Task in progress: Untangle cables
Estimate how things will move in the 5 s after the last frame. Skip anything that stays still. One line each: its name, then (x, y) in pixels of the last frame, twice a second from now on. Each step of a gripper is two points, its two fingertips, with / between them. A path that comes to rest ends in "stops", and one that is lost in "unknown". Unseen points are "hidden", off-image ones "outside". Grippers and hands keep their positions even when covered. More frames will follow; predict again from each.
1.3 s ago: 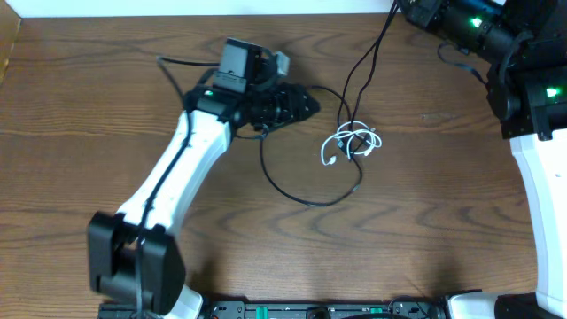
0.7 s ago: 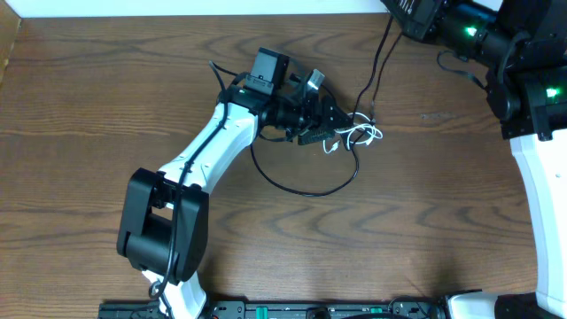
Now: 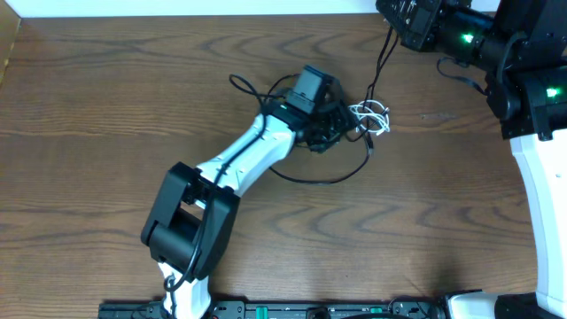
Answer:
white coiled cable: (369, 117) (369, 122) (370, 128) (370, 133) (332, 117) (292, 133) (287, 134) (289, 118) (290, 102) (299, 82) (310, 60)
black USB cable: (377, 80) (377, 84) (377, 89) (377, 93) (400, 69) (480, 60) (551, 90) (519, 87) (487, 84) (480, 83) (480, 83)
black USB cable: (318, 133) (318, 134) (319, 134) (319, 135) (303, 136) (326, 133) (322, 132) (318, 132) (314, 132) (317, 130) (322, 126)
robot's left gripper: (341, 137)/(361, 123) (325, 129)/(349, 112) (340, 135)/(363, 119) (360, 130)/(365, 126) (311, 117)/(312, 116) (282, 122)/(283, 121) (277, 123)/(278, 122) (273, 109)/(275, 109) (269, 93)/(271, 93) (311, 71)/(312, 71) (309, 16)/(309, 15)
robot's right gripper: (377, 3)/(377, 3) (380, 17)/(380, 17) (378, 17)/(378, 17) (380, 13)/(380, 13) outside outside outside (561, 10)/outside (504, 43)/(536, 67) (401, 43)/(425, 54) (385, 26)/(394, 21)

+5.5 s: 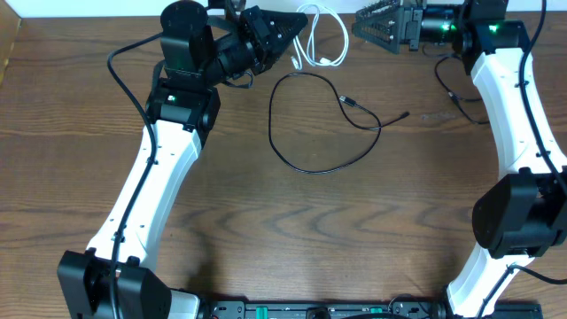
white coiled cable: (321, 38) (319, 43) (384, 34) (521, 34) (564, 85) (553, 90) (543, 94) stops
robot's left gripper: (303, 19)/(304, 18) (310, 24)/(311, 23) (301, 53)/(315, 44) (275, 86)/(296, 80) (268, 89)/(290, 84) (268, 89)/(290, 84) (239, 82)/(261, 75) (217, 86)/(237, 76) stops
robot's right gripper: (354, 29)/(357, 18) (305, 36)/(311, 34) (381, 21)/(381, 21) (542, 23)/(542, 23) outside (559, 56)/outside (421, 69)/(450, 80) (377, 104)/(397, 109) (374, 127)/(394, 132) (369, 135)/(386, 140) (365, 152)/(374, 154)

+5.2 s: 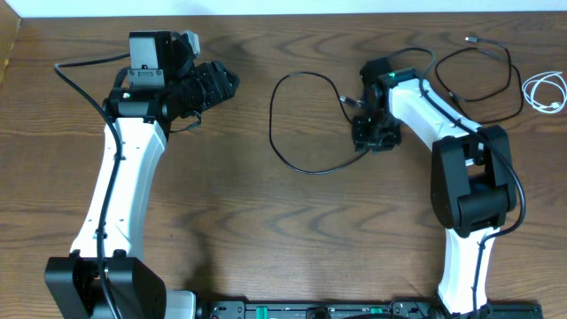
black USB cable: (327, 123) (320, 122) (314, 120) (314, 122) (317, 130) (320, 135) (324, 140) (325, 140) (327, 139) (328, 137) (327, 123)
robot's left gripper: (217, 89)/(237, 79) (217, 93)/(237, 84) (216, 103)/(237, 94) (216, 103)/(237, 94) (215, 105)/(236, 96) (215, 106)/(236, 97) (217, 108)/(237, 99) (208, 95)/(228, 86) (185, 96)/(204, 84) (186, 99)/(205, 87) (186, 102)/(205, 90)
robot's right gripper: (356, 149)/(370, 149) (330, 158)/(351, 149) (317, 156)/(336, 140) (321, 165)/(335, 147) (328, 182)/(331, 178) (327, 183)/(330, 180) (336, 185)/(343, 178) (293, 176)/(311, 158) (275, 170)/(290, 153) (275, 170)/(282, 163) (276, 160)/(276, 160)

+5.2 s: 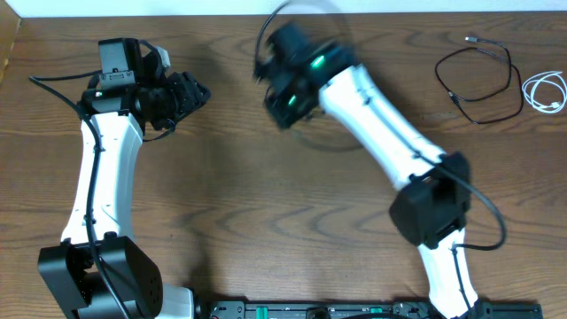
black USB cable: (326, 115) (313, 110) (299, 110) (283, 128) (276, 135) (276, 135) (276, 135) (276, 135) (281, 132) (295, 108) (301, 109)
robot's left gripper: (190, 105)/(208, 92) (221, 93)/(240, 71) (247, 79)/(257, 47) (247, 70)/(254, 48) (199, 136)/(222, 121) (198, 169)/(219, 157) (203, 168)/(221, 157) (215, 173)/(229, 164) (223, 167)/(224, 166) (247, 86)/(248, 86) (265, 78)/(266, 77)
robot's right gripper: (277, 115)/(277, 115) (278, 76)/(278, 76) (264, 50)/(264, 50) (269, 59)/(269, 59) (297, 70)/(301, 69) (302, 70)/(307, 68) (303, 69)/(307, 68) (306, 68)/(310, 67) (307, 68)/(311, 67) (309, 58)/(315, 55) (276, 50)/(294, 47)

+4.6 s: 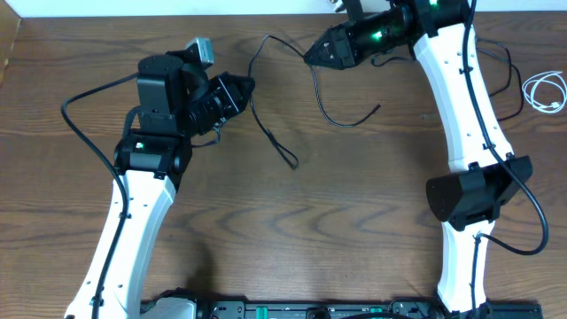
black USB cable: (299, 102) (301, 111) (306, 117) (307, 106) (399, 51) (546, 151) (542, 140) (564, 152) (537, 124) stops
robot's left gripper: (252, 80)/(253, 80) (267, 79)/(268, 78) (268, 80)/(269, 79) (272, 83)/(273, 82) (247, 76)/(262, 69) (228, 75)/(243, 67) (233, 72)/(249, 64) (233, 76)/(259, 62) (230, 94)/(263, 75) stops
robot's right gripper: (304, 59)/(311, 56) (264, 46)/(282, 47) (260, 57)/(278, 67) (255, 68)/(255, 68) outside outside outside outside (492, 48)/(529, 60) (472, 63)/(531, 66) (484, 105)/(556, 93)

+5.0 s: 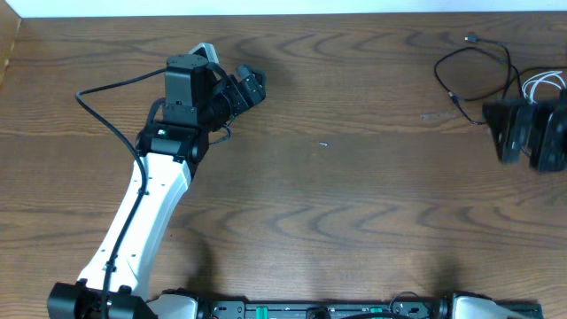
robot's left gripper: (230, 94)/(263, 75) (229, 94)/(263, 76) (229, 94)/(263, 75) (229, 94)/(263, 75) (229, 94)/(263, 75) (221, 98)/(258, 83) (167, 113)/(214, 115) (161, 165)/(209, 169) (154, 183)/(201, 179) stops
robot's right gripper: (484, 105)/(556, 93) (466, 140)/(535, 129) (433, 163)/(491, 156) (416, 181)/(466, 173) stops

